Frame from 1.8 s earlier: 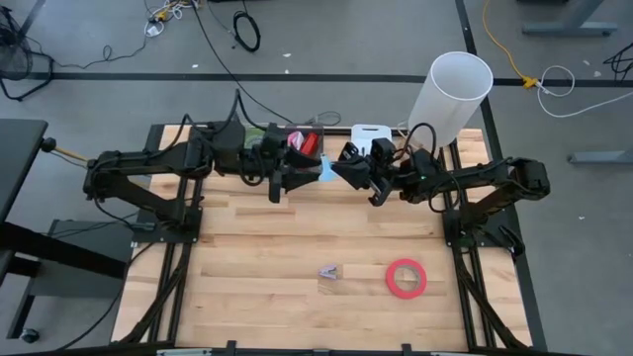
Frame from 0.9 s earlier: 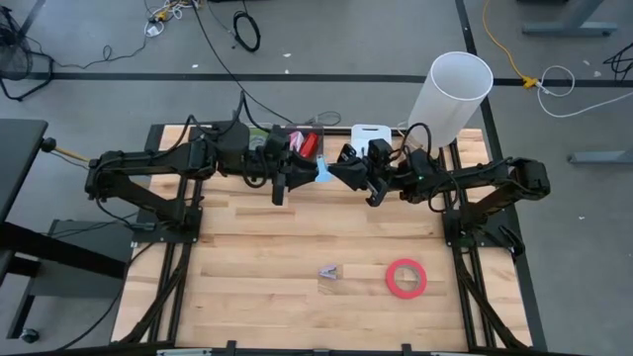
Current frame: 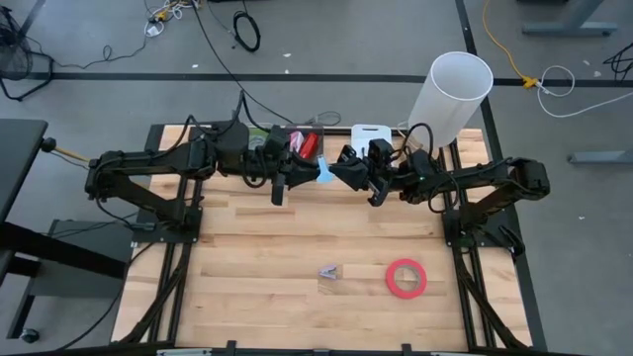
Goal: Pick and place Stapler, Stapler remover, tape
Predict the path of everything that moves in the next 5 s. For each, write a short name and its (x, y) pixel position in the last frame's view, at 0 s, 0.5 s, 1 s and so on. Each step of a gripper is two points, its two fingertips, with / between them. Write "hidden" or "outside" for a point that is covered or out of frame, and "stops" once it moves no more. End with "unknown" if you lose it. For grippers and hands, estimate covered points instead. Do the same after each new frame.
light blue staple remover: (324, 171) (326, 171) (328, 170) (329, 170) (330, 171) (324, 170) (311, 159) (304, 150) (304, 151) (307, 164) (318, 170)
robot's left gripper: (324, 169)/(324, 173) (324, 169)/(323, 175) (324, 171)/(324, 174) (324, 173)/(324, 174) (324, 174)/(324, 174) (323, 174)/(323, 174) (304, 159)/(304, 159) (295, 154)/(295, 154) (293, 150)/(293, 150) (298, 162)/(298, 162) (312, 172)/(312, 172)
robot's right gripper: (330, 167)/(330, 167) (332, 166)/(332, 165) (332, 166)/(332, 166) (332, 166)/(332, 166) (333, 166)/(331, 164) (337, 167)/(330, 162) (342, 168)/(335, 162) (333, 174)/(329, 170) (335, 159)/(332, 156) (325, 164)/(323, 160) (324, 166)/(321, 158)

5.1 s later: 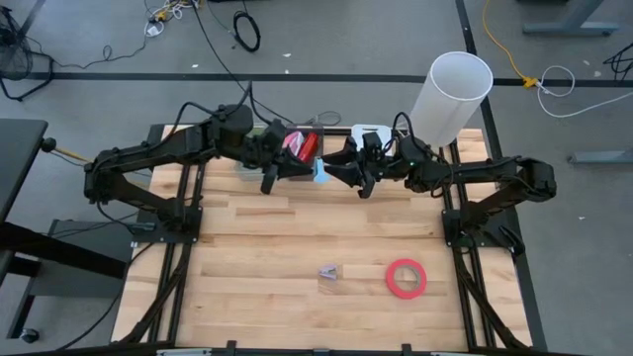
light blue staple remover: (320, 171) (321, 169) (325, 171) (325, 171) (322, 170) (319, 166) (318, 159) (338, 155) (359, 153) (371, 162) hidden
robot's left gripper: (312, 171)/(312, 171) (313, 169)/(313, 169) (317, 172)/(317, 172) (317, 172)/(317, 172) (317, 172)/(317, 172) (315, 164)/(315, 174) (292, 146)/(293, 157) stops
robot's right gripper: (324, 168)/(321, 160) (324, 171)/(321, 164) (323, 170)/(321, 163) (323, 169)/(322, 168) (323, 169)/(323, 169) (324, 167)/(324, 167) (324, 159)/(324, 159) (334, 152)/(334, 152) (365, 152)/(366, 152) (372, 157)/(376, 154) (365, 154)/(373, 147)

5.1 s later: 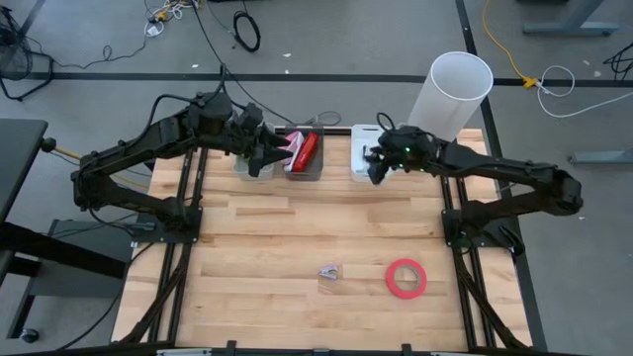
lavender staple remover: (328, 272) (328, 272) (328, 272) (328, 272) (328, 272) (328, 275) (327, 276) (328, 276) (328, 277) (327, 266) (331, 235)
robot's right gripper: (364, 158)/(370, 151) (357, 204)/(358, 197) (346, 238)/(345, 230) (333, 264)/(332, 257) (334, 272)/(333, 265) (331, 270)/(330, 263) (333, 274)/(333, 267) (335, 274)/(335, 268) (335, 272)/(335, 271) (334, 270)/(334, 270) (339, 231)/(339, 231)

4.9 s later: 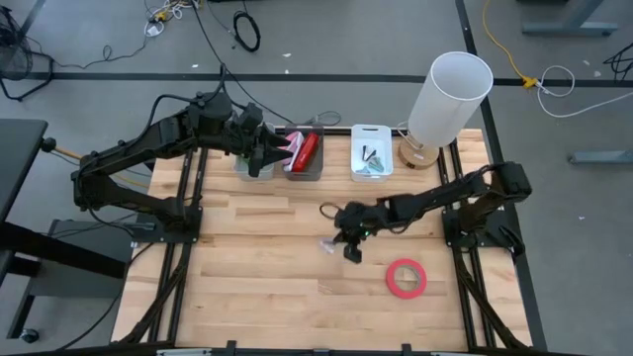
lavender staple remover: (327, 244) (343, 196) (364, 154) (370, 148) (369, 151) hidden hidden (378, 161) stops
robot's right gripper: (335, 242)/(335, 242) (351, 195)/(351, 195) (370, 157)/(370, 157) (378, 148)/(378, 148) (376, 154)/(376, 154) (373, 155)/(378, 152) (370, 156)/(378, 147) (370, 192)/(373, 182) (386, 232)/(386, 221) (401, 256)/(400, 244) (401, 267)/(399, 254)

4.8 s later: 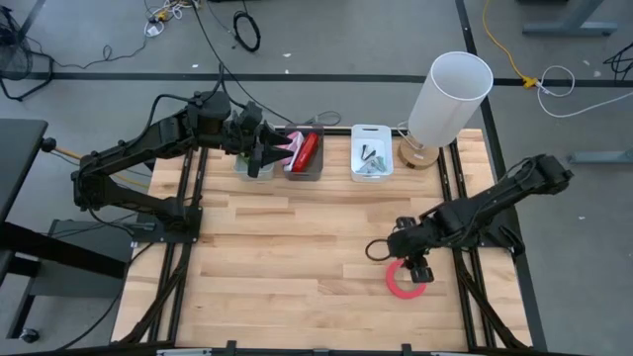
red tape roll: (405, 278) (405, 278) (405, 278) (405, 278) (405, 278) (405, 279) (394, 275) (368, 249) (349, 196) (341, 148) (337, 135)
robot's right gripper: (403, 266)/(400, 254) (399, 272)/(396, 255) (411, 272)/(407, 257) (405, 273)/(403, 259) (403, 269)/(401, 256) (403, 268)/(401, 258) (396, 267)/(396, 262) (367, 242)/(368, 237) (352, 186)/(355, 181) (351, 134)/(356, 130) (350, 125)/(356, 121)

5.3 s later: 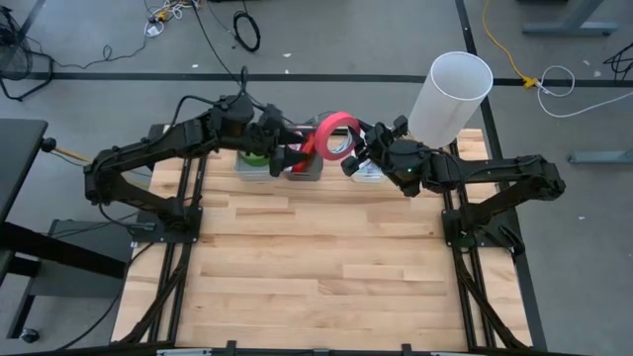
red tape roll: (337, 135) (339, 135) (340, 135) (340, 136) (340, 137) (338, 137) (337, 137) (337, 136) (304, 126) (273, 121) (257, 133)
robot's left gripper: (307, 141)/(311, 157) (315, 139)/(322, 156) (317, 138)/(326, 156) (321, 138)/(331, 155) (323, 142)/(329, 151) (324, 143)/(328, 150) (324, 143)/(328, 150) (323, 142)/(327, 148) (292, 119)/(297, 125) (262, 123)/(268, 128) (243, 134)/(248, 140)
robot's right gripper: (350, 126)/(356, 122) (353, 126)/(358, 122) (353, 126)/(358, 122) (352, 127)/(357, 123) (350, 128)/(356, 124) (350, 128)/(355, 124) (349, 129)/(355, 124) (343, 130)/(358, 117) (355, 124)/(371, 112) (354, 128)/(368, 116) (352, 131)/(365, 118)

